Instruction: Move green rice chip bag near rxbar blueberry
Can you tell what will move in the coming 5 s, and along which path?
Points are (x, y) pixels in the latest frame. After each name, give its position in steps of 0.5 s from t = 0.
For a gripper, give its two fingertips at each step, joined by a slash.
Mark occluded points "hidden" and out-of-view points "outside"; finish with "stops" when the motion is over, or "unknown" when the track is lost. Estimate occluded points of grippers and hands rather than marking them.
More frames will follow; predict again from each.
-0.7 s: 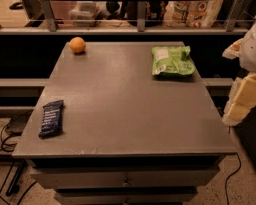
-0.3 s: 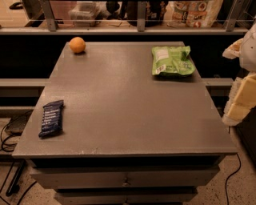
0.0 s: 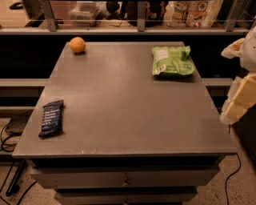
green rice chip bag: (172, 61) (172, 61) (172, 61) (172, 61) (172, 61) (172, 61) (172, 61) (172, 61) (170, 61) (166, 60) (158, 60)
robot gripper with yellow fingers: (226, 121)/(223, 54) (208, 109)/(216, 51) (199, 99)/(215, 46) (195, 89)/(218, 41) (191, 78)/(220, 36) (185, 75)/(214, 41) (178, 76)/(207, 47) (172, 77)/(199, 52) (167, 77)/(189, 56) (163, 75)/(176, 61) (158, 71)/(165, 60)

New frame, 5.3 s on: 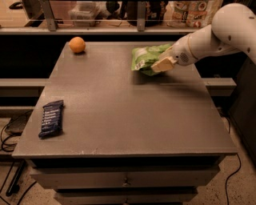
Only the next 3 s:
green rice chip bag: (152, 60) (138, 65) (133, 71) (118, 80) (104, 88) (89, 95) (76, 99)
robot gripper with yellow fingers: (153, 68)/(159, 58) (146, 74)/(151, 61) (141, 79)/(146, 66) (129, 88)/(132, 75) (117, 98)/(119, 83) (104, 105)/(105, 89) (92, 108)/(93, 92)

